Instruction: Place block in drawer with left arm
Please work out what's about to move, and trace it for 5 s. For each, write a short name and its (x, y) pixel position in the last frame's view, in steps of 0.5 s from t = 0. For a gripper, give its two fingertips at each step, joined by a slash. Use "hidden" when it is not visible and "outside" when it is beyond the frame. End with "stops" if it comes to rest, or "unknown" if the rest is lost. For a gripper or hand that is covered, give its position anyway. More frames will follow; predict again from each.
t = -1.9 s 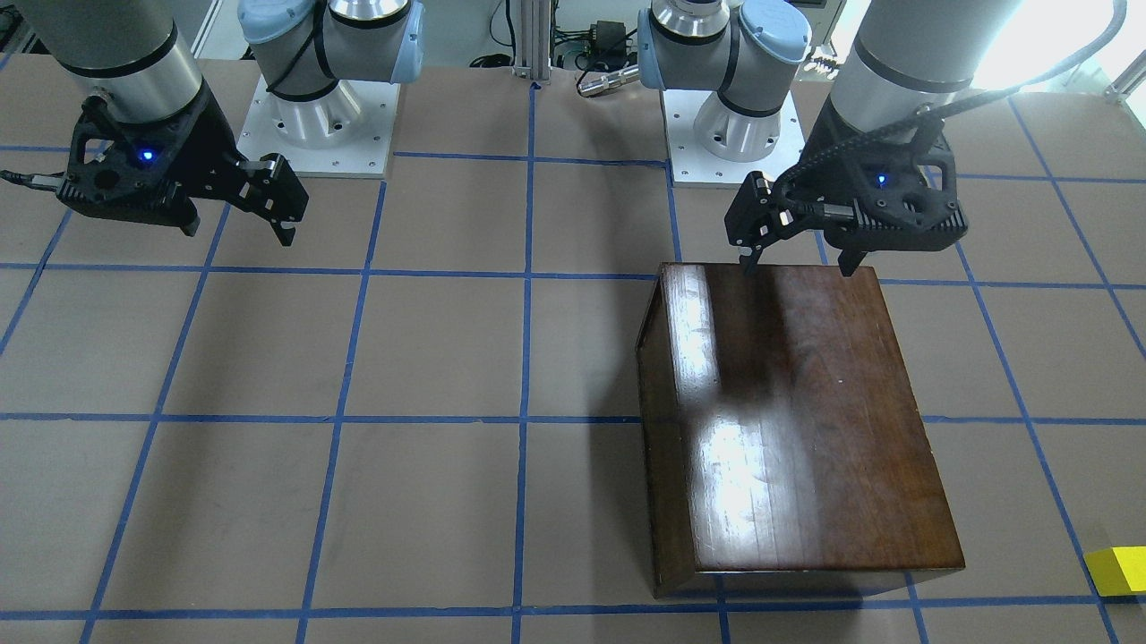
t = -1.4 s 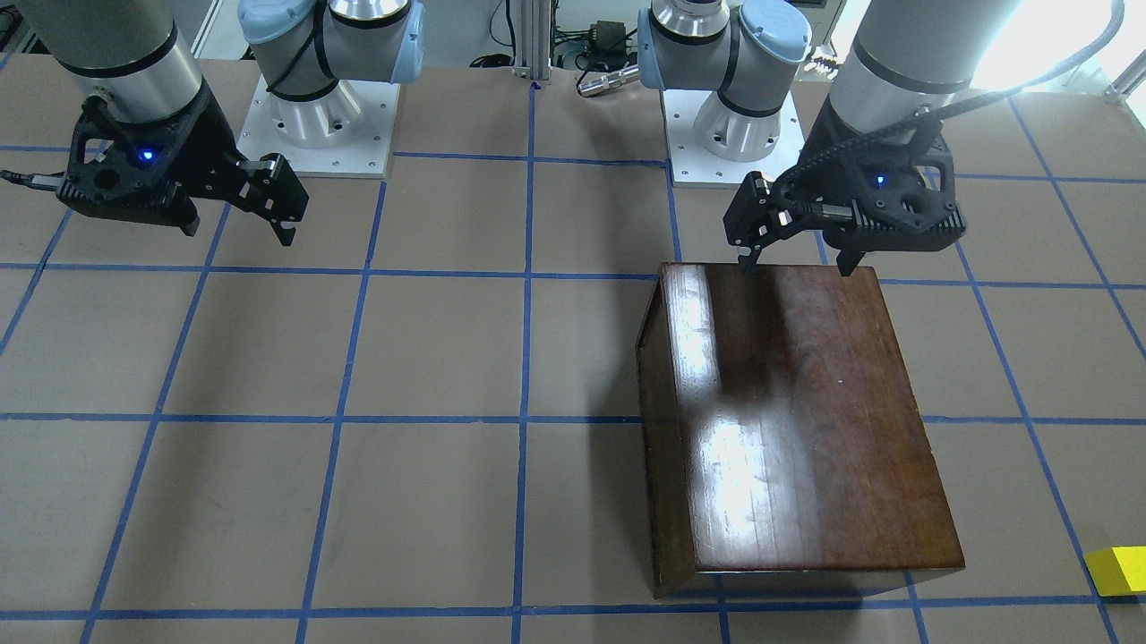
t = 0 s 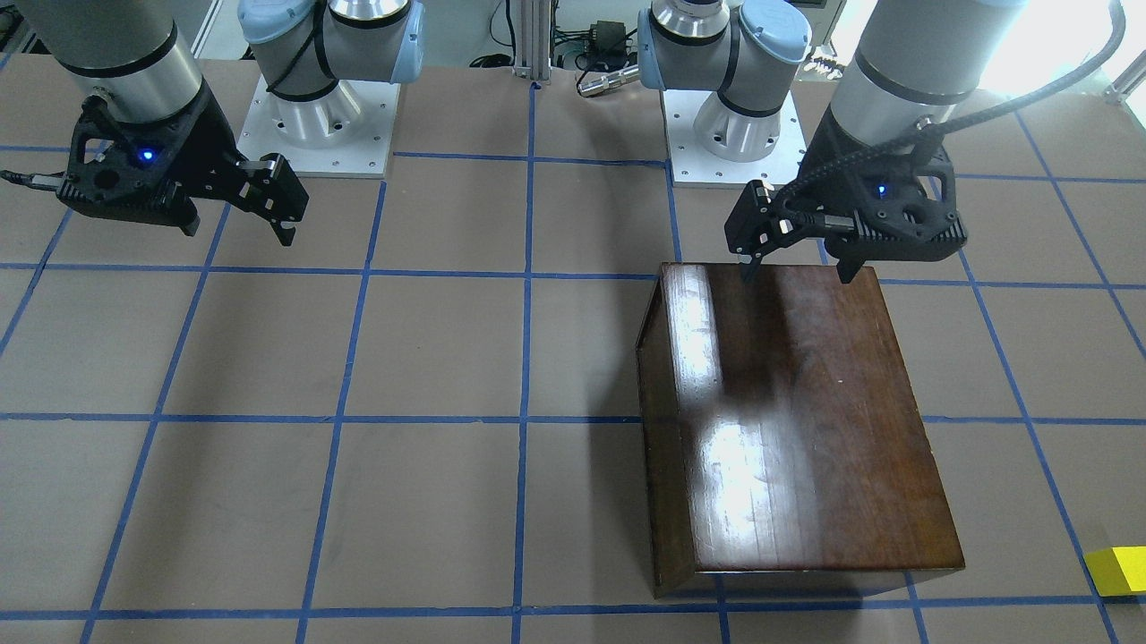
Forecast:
wooden drawer with pale interior: (800, 424) (800, 424) (800, 424) (800, 424) (800, 424) (800, 424) (800, 424) (803, 424) (807, 424) (811, 424) (833, 424)
robot's left gripper: (836, 277)/(746, 276) (875, 329)/(789, 333) (967, 374)/(884, 374) (1025, 417)/(948, 413) (1013, 439)/(948, 433) (975, 436)/(916, 427) (957, 435)/(902, 424) (949, 439)/(895, 430) (955, 442)/(901, 433) (969, 441)/(915, 434) (995, 441)/(941, 436)

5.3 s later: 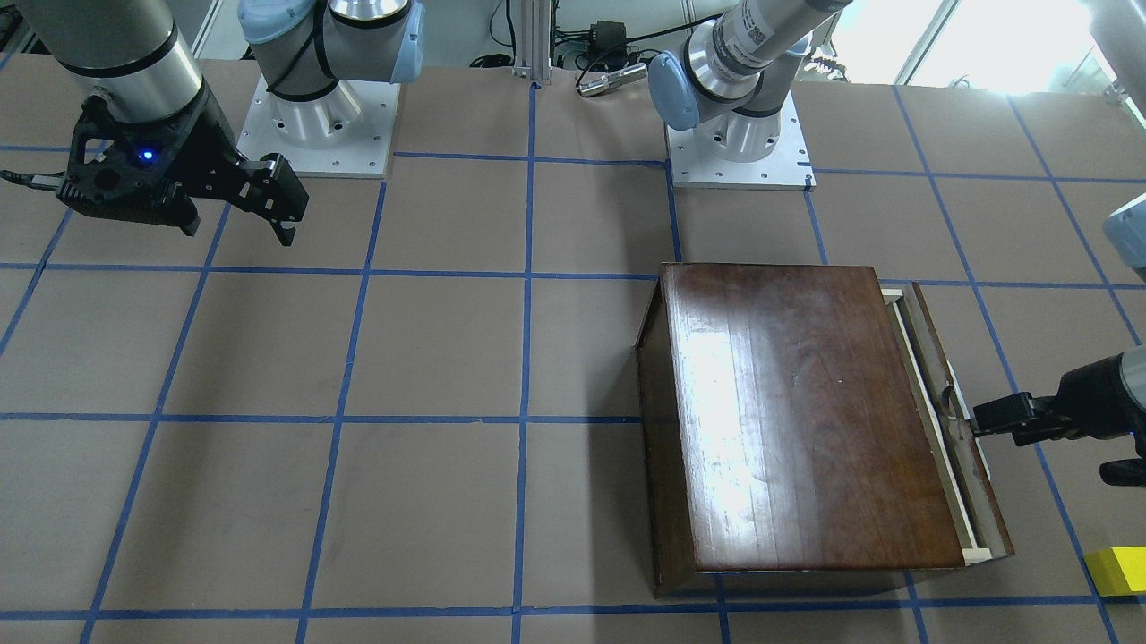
wooden drawer with pale interior: (847, 424) (857, 423) (867, 422) (872, 423) (876, 423) (881, 424) (889, 424) (898, 424) stops
robot's left gripper: (1008, 438)/(956, 434) (1015, 437)/(963, 432) (1028, 433)/(974, 428) (1042, 428)/(988, 425) (1044, 428)/(989, 424) (1052, 430)/(997, 425) (1065, 428)/(1010, 423) (1069, 427)/(1013, 423) (1076, 425)/(1019, 421) (1082, 426)/(1025, 423) (1094, 433)/(1037, 430)

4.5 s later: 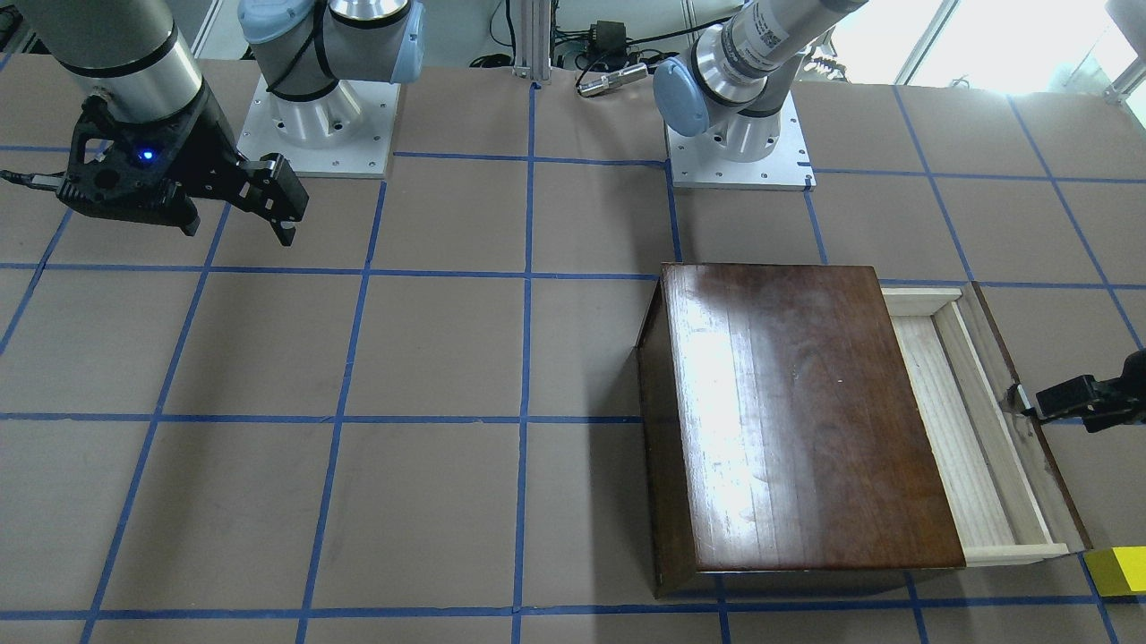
robot's left gripper: (1082, 426)/(1025, 422) (1090, 431)/(1034, 428) outside/(1087, 468) outside/(1128, 527) outside/(1115, 563) outside/(1099, 567) outside/(1097, 566) outside/(1093, 569) (1138, 575)/(1100, 572) (1144, 574)/(1107, 571) outside/(1116, 560)

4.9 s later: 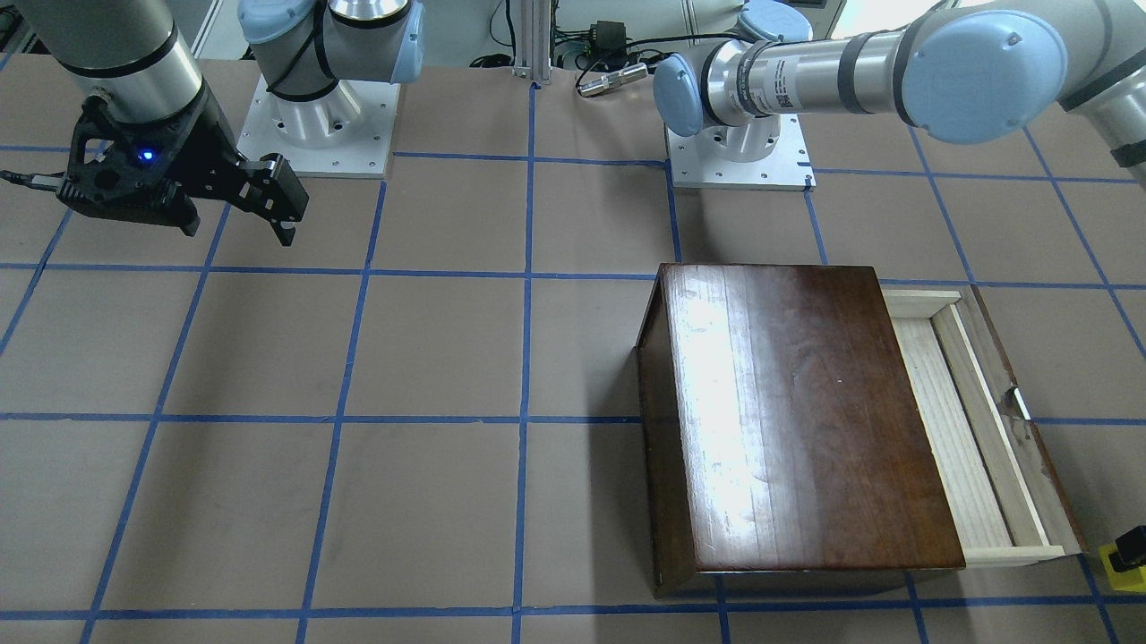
yellow block: (1130, 567) (1124, 514) (1119, 461) (1094, 423) (1060, 391) (1028, 389) (997, 401) (966, 413) (956, 418) stops
robot's left gripper: outside/(1114, 565) outside/(1116, 526) (1142, 464)/(1100, 459) (1123, 411)/(1081, 408) (1071, 382)/(1029, 381) (1019, 388)/(978, 388) (981, 405)/(942, 406) (968, 414)/(931, 415) (981, 414)/(931, 416) (1012, 382)/(941, 383) (1015, 300)/(938, 299)

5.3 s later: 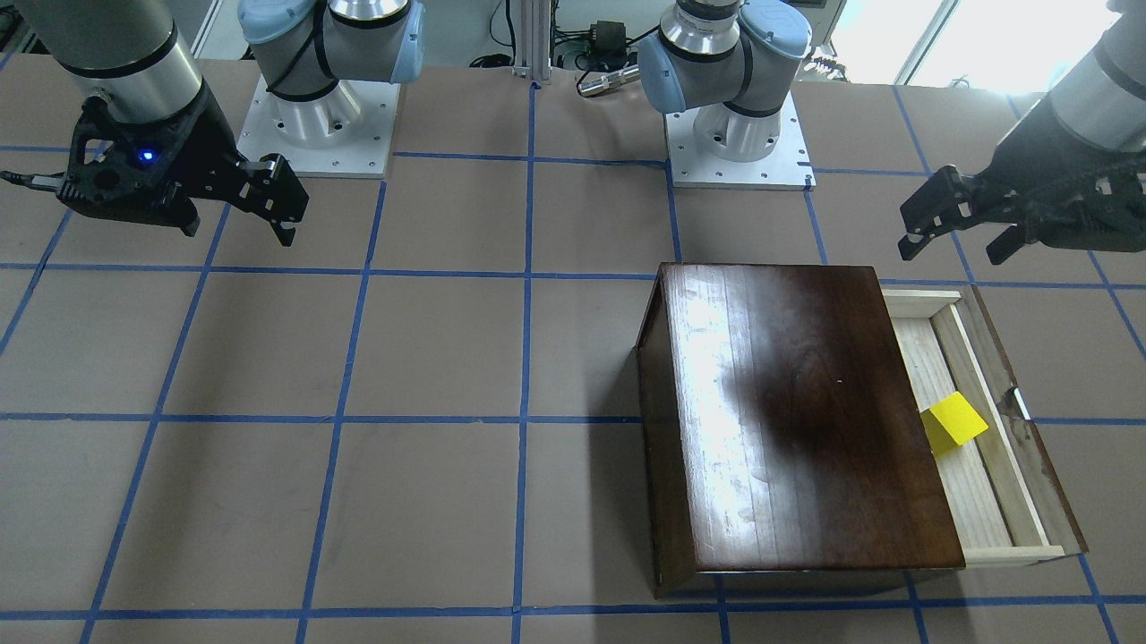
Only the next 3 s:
robot's left gripper: (986, 261)/(905, 258) (930, 216)/(846, 211) (891, 211)/(807, 209) (837, 218)/(753, 221) (811, 240)/(726, 241) stops

